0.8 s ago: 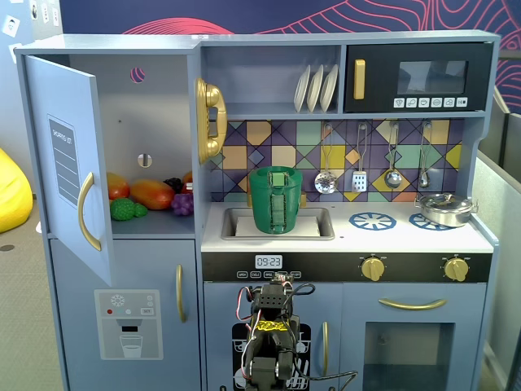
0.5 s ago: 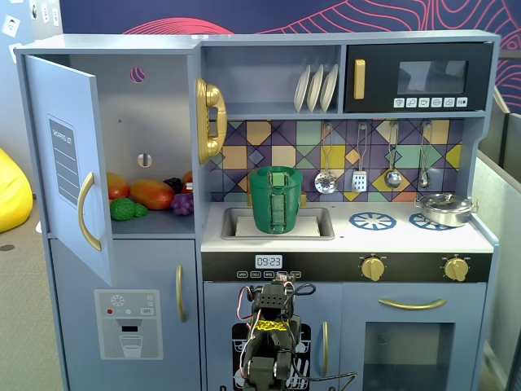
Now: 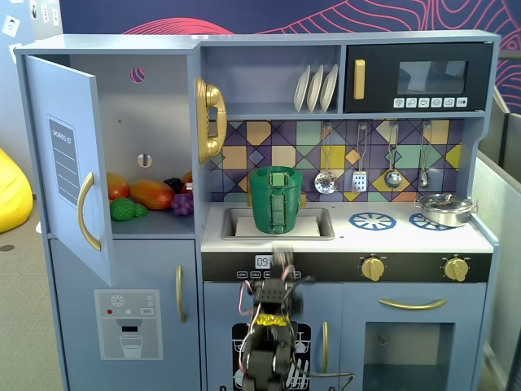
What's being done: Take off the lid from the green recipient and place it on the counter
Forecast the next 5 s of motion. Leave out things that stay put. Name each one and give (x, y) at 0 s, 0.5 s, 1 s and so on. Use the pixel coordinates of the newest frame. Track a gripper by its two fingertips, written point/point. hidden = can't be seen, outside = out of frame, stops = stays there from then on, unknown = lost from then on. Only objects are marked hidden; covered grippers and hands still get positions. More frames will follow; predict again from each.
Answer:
green plastic lid: (276, 177) (276, 177) (276, 177) (276, 177) (274, 163) (288, 156) (356, 191) (363, 216) (365, 226) stops
black robot gripper: (282, 275)/(278, 275) (282, 184)/(269, 184) (284, 182)/(270, 182) (285, 180)/(271, 180) (281, 170)/(268, 170) (292, 166)/(281, 168) (355, 195)/(343, 198) (361, 218)/(349, 220) (347, 241)/(336, 242) (318, 263)/(310, 264) (289, 285)/(283, 285)

